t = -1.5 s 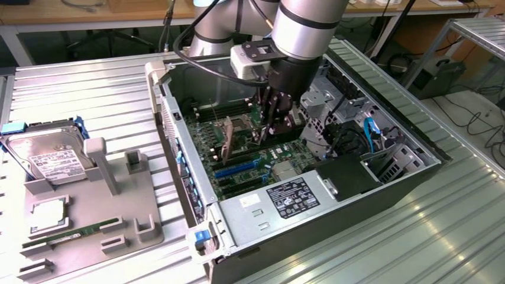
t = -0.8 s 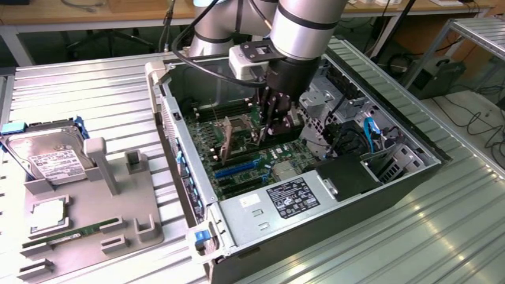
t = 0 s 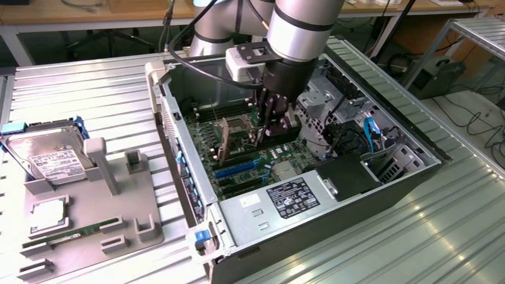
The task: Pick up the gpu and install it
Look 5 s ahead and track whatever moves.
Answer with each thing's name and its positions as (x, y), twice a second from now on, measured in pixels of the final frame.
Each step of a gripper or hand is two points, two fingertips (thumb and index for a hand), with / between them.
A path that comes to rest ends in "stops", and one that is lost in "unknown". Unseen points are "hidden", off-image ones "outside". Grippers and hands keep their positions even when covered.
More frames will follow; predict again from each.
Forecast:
black graphics card: (260, 140) (259, 141) (258, 142) (257, 143) (256, 144) (255, 145) (254, 145) stops
gripper: (261, 131)/(265, 138) (260, 131)/(263, 138) (259, 132)/(263, 139) (258, 134)/(261, 141) (257, 135)/(260, 142) (256, 135)/(260, 142) stops

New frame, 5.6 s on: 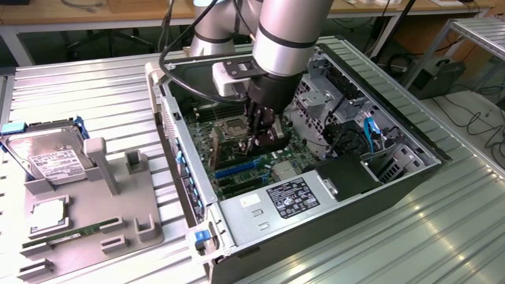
black graphics card: (250, 148) (245, 151) (244, 152) (243, 152) (242, 153) (240, 154) (239, 155) stops
gripper: (251, 139)/(255, 146) (245, 144)/(249, 151) (244, 145)/(247, 152) (243, 145)/(247, 152) (243, 146)/(246, 153) (241, 147)/(244, 154) (239, 148)/(242, 155) (237, 150)/(241, 157) stops

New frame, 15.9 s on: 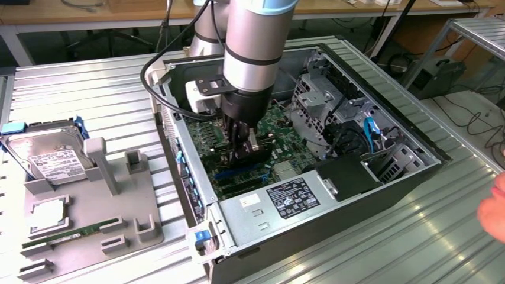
human hand: (493, 192)/(498, 179) (491, 191)/(496, 179) (490, 190)/(495, 179) (488, 189)/(493, 178) (490, 192)/(496, 183) (493, 196)/(499, 189) (497, 200)/(502, 195) (501, 203)/(504, 200) outside outside outside

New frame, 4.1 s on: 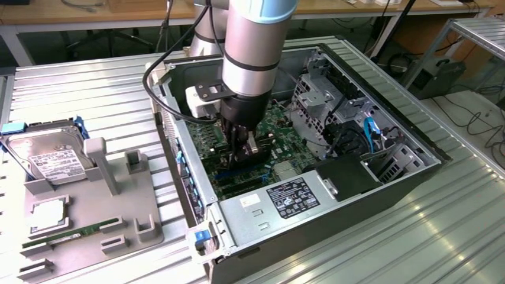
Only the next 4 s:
gripper: (232, 155)/(236, 162) (231, 152)/(237, 164) (231, 148)/(237, 160) (232, 143)/(238, 155) (238, 144)/(242, 151) (248, 145)/(248, 145) (250, 145)/(250, 145) (250, 145)/(250, 145) (243, 147)/(243, 147)

